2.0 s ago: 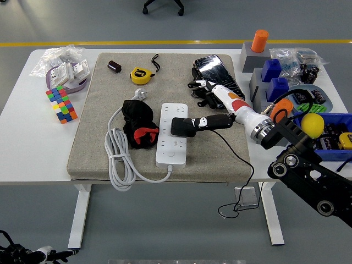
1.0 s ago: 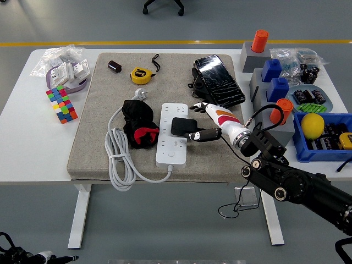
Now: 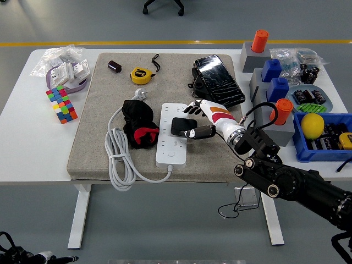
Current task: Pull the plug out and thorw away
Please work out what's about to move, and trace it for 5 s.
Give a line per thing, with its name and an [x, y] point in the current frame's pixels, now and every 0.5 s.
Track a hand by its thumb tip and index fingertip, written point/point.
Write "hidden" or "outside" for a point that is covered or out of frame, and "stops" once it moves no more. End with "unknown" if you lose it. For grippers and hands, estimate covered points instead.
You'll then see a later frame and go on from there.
black power adapter plug: [184, 127] [184, 128] [184, 128] [182, 127] [180, 120] [190, 115] [208, 122] [215, 129] [218, 131] stops
right robot hand: [180, 133]/[184, 112] [183, 139]/[184, 118] [182, 138]/[181, 118] [180, 137]/[177, 116] [178, 129]/[177, 107] [187, 125]/[187, 102] [204, 132]/[204, 111] [207, 135]/[210, 114] [194, 134]/[198, 111] [170, 141]/[171, 109] [171, 160]/[162, 138]

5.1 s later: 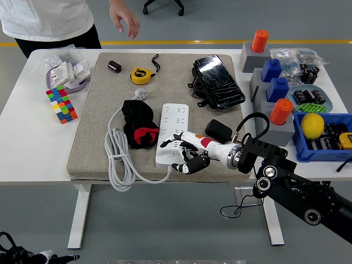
right robot hand: [172, 165]/[161, 146] [176, 174]/[165, 158] [179, 171]/[168, 153] [179, 171]/[167, 152] [170, 161]/[158, 139] [182, 141]/[172, 113] [200, 127]/[200, 88] [218, 117]/[222, 81] [231, 112]/[236, 79] [236, 112]/[241, 78] [235, 114]/[240, 79]
left robot hand: [80, 257]/[69, 263] [80, 257]/[69, 263] [80, 257]/[69, 263] [80, 257]/[69, 263] [80, 257]/[70, 263] [80, 257]/[70, 263] [81, 255]/[70, 263] [79, 252]/[68, 262] [78, 250]/[67, 260] [78, 248]/[66, 258] [76, 247]/[65, 256]
human hand (with ring) on the right: [121, 31]/[130, 36] [150, 88]/[166, 93] [161, 107]/[175, 111] [162, 106]/[175, 110] [161, 101]/[176, 106] [67, 47]/[77, 54] outside outside outside outside outside
human hand on the left: outside [18, 16]/[20, 21] [37, 6]/[39, 11] [40, 9]/[41, 13] [47, 2]/[43, 4] outside outside outside outside outside outside

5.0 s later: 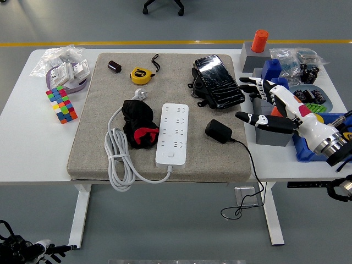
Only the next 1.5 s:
left robot hand: [76, 247]/[65, 256] [80, 248]/[68, 257] [71, 251]/[61, 261] [75, 254]/[64, 263]

